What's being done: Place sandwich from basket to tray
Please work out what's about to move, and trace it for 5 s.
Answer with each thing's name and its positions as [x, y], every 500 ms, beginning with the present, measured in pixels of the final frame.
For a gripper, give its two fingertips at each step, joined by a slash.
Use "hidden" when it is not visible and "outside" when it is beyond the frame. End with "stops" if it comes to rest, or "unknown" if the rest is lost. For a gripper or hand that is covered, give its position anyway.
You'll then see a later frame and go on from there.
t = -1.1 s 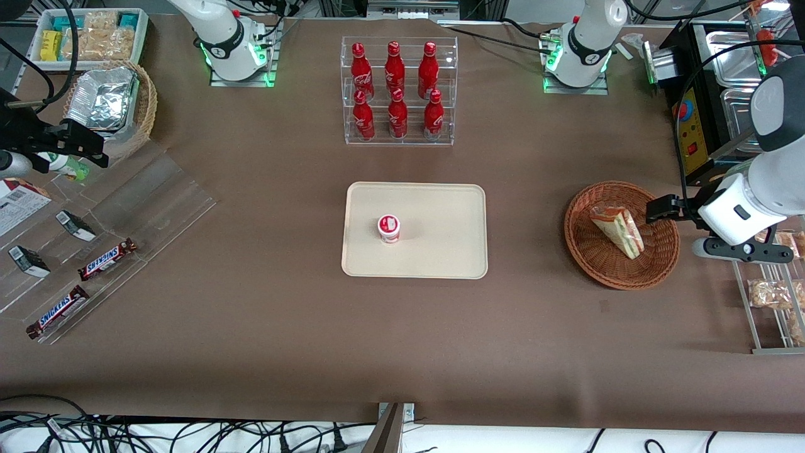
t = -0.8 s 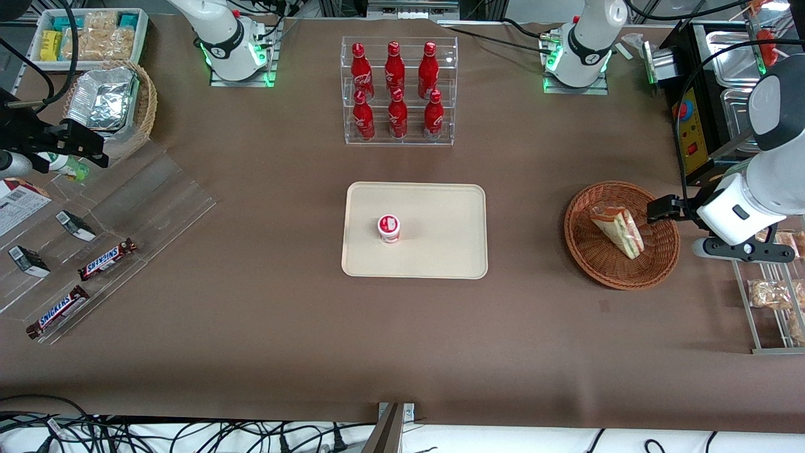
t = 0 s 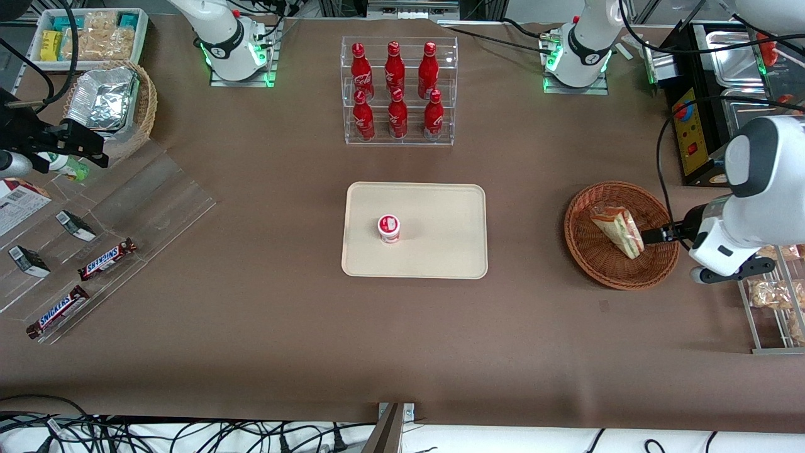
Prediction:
wrapped triangular sandwich: [619, 232] [619, 232] [619, 232] [619, 232] [619, 232] [619, 232] [620, 230] [610, 226] [563, 220] [523, 225] [482, 229]
gripper: [645, 237]/[685, 228] [615, 245]/[649, 227] [614, 244]/[644, 225] [612, 238]/[639, 217] [605, 233]/[632, 213] [610, 228]/[624, 217] [617, 223]/[625, 218] [610, 216]/[622, 210] [540, 197]/[553, 193] [462, 194]/[474, 193] [438, 208]/[449, 208]

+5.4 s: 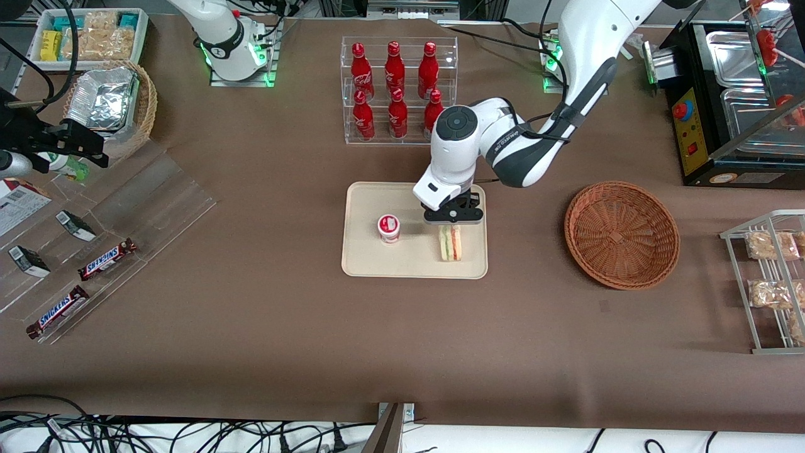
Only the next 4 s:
gripper: [443, 218]/[454, 218] [445, 220]/[455, 220] [443, 219]/[454, 218] [436, 218]/[461, 217] [442, 227]/[478, 222] [474, 235]/[513, 224] [501, 237]/[543, 225] [546, 241]/[590, 234] [605, 237]/[652, 237]

